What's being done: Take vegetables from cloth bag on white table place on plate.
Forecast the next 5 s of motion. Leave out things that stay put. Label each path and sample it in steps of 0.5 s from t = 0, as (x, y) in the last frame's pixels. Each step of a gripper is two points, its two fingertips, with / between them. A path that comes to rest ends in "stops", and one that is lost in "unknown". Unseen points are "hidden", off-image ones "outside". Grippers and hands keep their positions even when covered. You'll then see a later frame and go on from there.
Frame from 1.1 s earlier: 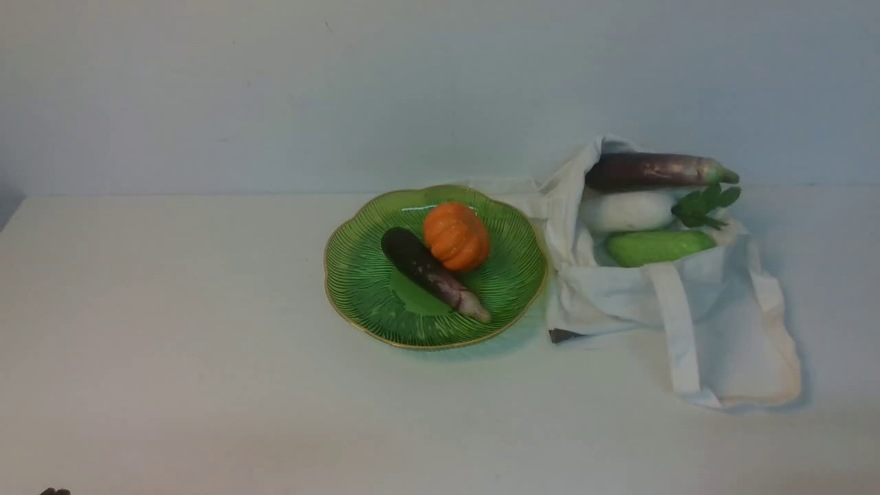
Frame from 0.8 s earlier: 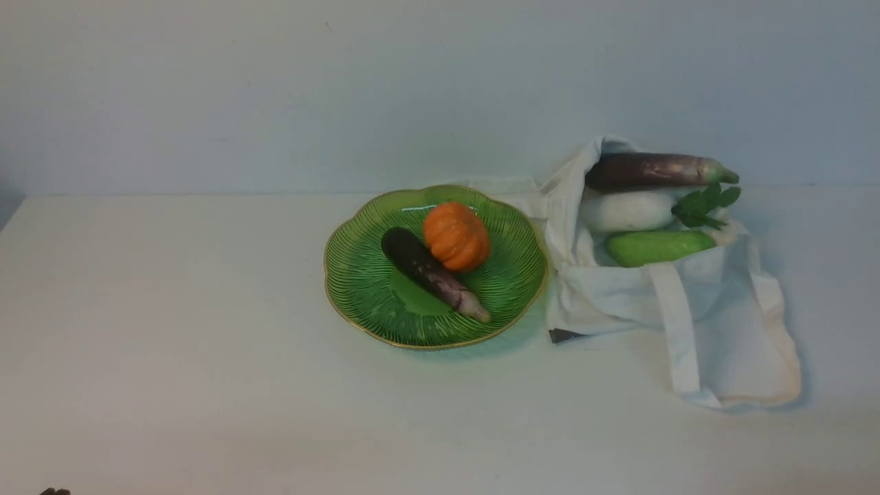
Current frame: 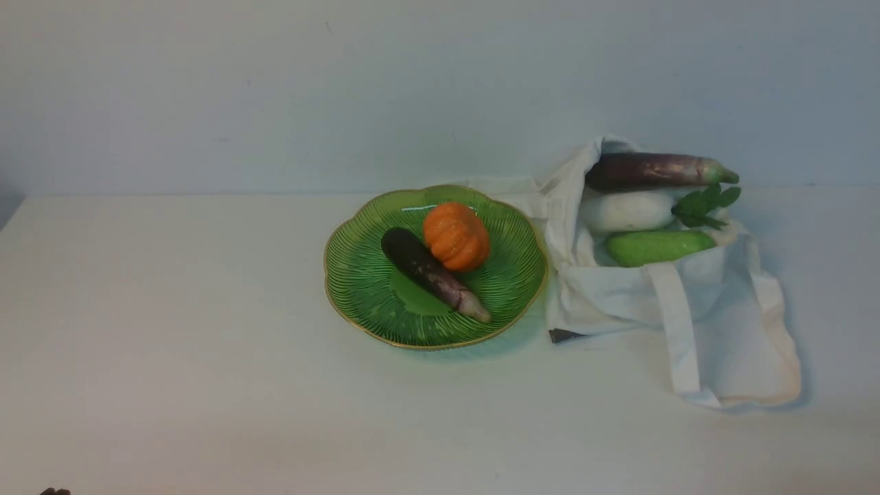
large purple eggplant: (659, 170) (659, 170) (659, 170) (659, 170) (659, 170) (659, 170) (659, 170) (695, 127) (710, 92) (524, 208) (428, 283)
robot's right gripper: outside outside outside outside (794, 287)/(794, 287) (695, 134)/(718, 131) (658, 158)/(704, 146) (678, 179)/(699, 170) (755, 75)/(784, 68) (550, 219)/(570, 216) (464, 267)/(499, 252)

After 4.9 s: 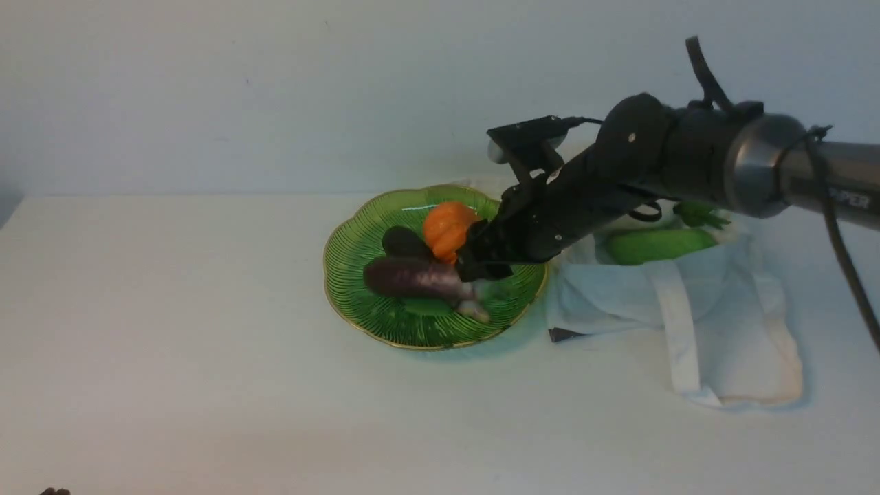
large purple eggplant: (429, 279) (419, 304) stops
robot's right gripper: (462, 271)/(492, 259) (476, 207)/(523, 185) outside outside (864, 317)/(864, 317) (831, 439)/(831, 439) (840, 425)/(840, 425) outside outside stops

